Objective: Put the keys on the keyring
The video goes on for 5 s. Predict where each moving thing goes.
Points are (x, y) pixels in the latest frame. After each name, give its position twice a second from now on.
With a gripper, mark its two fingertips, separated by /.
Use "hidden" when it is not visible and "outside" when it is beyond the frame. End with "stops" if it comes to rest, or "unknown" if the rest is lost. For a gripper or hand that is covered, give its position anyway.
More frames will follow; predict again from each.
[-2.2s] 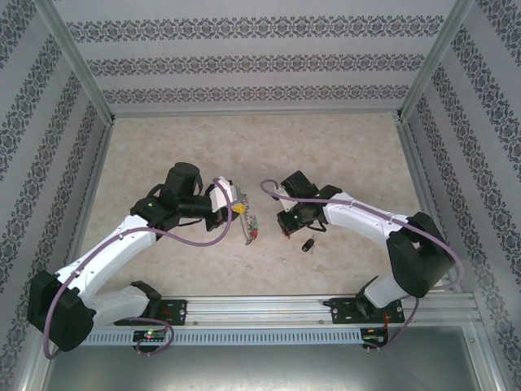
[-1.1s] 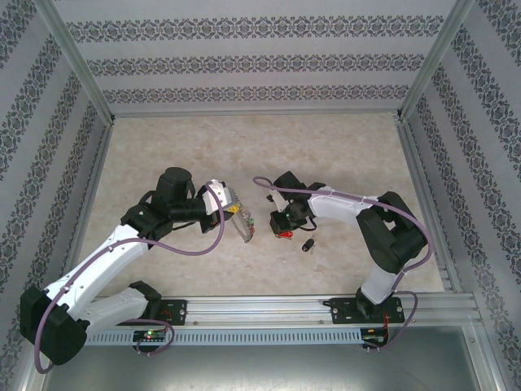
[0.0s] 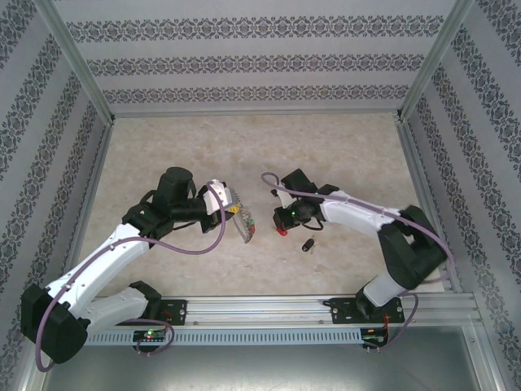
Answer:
metal keyring with yellow handle: (242, 217) (243, 218) (246, 221) (247, 223) (248, 222) (249, 221) (250, 219) stops
key with red tag: (282, 231) (278, 209) (270, 211) (263, 214) (257, 214) (254, 212) (256, 209) stops
robot's left gripper: (238, 209)/(238, 209) (241, 211)/(241, 212) (244, 214)/(244, 215) (247, 217)/(247, 217) (249, 216)/(249, 216) (249, 215)/(249, 216) (249, 213)/(249, 213) (250, 211)/(250, 211) (250, 211)/(250, 214) (249, 208)/(251, 217) (250, 205)/(252, 213)
robot's right gripper: (278, 223)/(278, 223) (281, 204)/(282, 203) (274, 212)/(274, 211) (260, 212)/(260, 211) (255, 214)/(255, 213) (251, 212)/(251, 211) (254, 208)/(254, 207) stops

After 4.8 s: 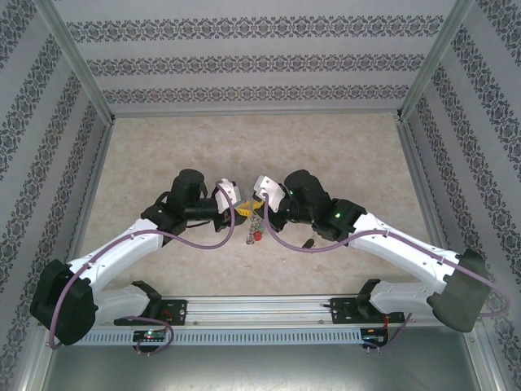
metal keyring with yellow handle: (252, 218) (253, 217) (254, 216) (255, 215) (256, 218) (257, 219) (257, 219) (256, 217) (257, 218) (259, 221) (262, 223)
robot's left gripper: (250, 205)/(252, 213) (251, 205)/(253, 211) (252, 209)/(253, 210) (253, 209)/(253, 210) (254, 208)/(255, 214) (253, 205)/(255, 213) (254, 206)/(255, 213) (255, 208)/(256, 212) (256, 210)/(256, 211) (254, 218)/(255, 218) (254, 215)/(255, 218)

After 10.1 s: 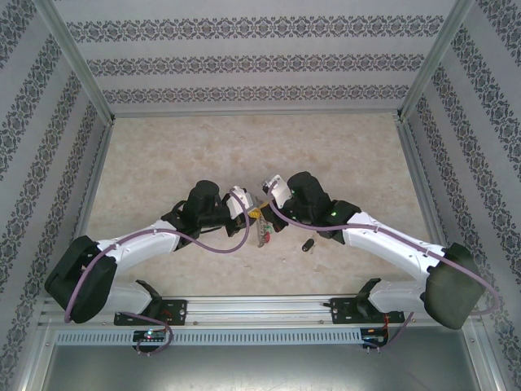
key with red tag: (263, 209) (265, 209) (267, 210) (268, 211) (265, 212) (265, 211) (264, 212) (269, 210) (270, 212) stops

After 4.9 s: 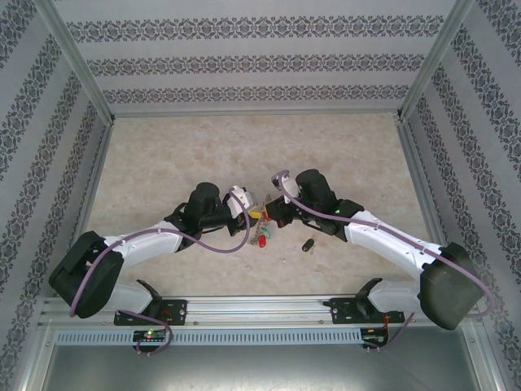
robot's right gripper: (265, 208)/(265, 208) (264, 208)/(264, 207) (263, 209)/(263, 208) (269, 205)/(270, 205) (270, 206)/(270, 206) (268, 207)/(268, 207) (268, 203)/(268, 203) (271, 203)/(276, 201) (268, 208)/(274, 204) (268, 211)/(269, 210) (268, 209)/(268, 209)

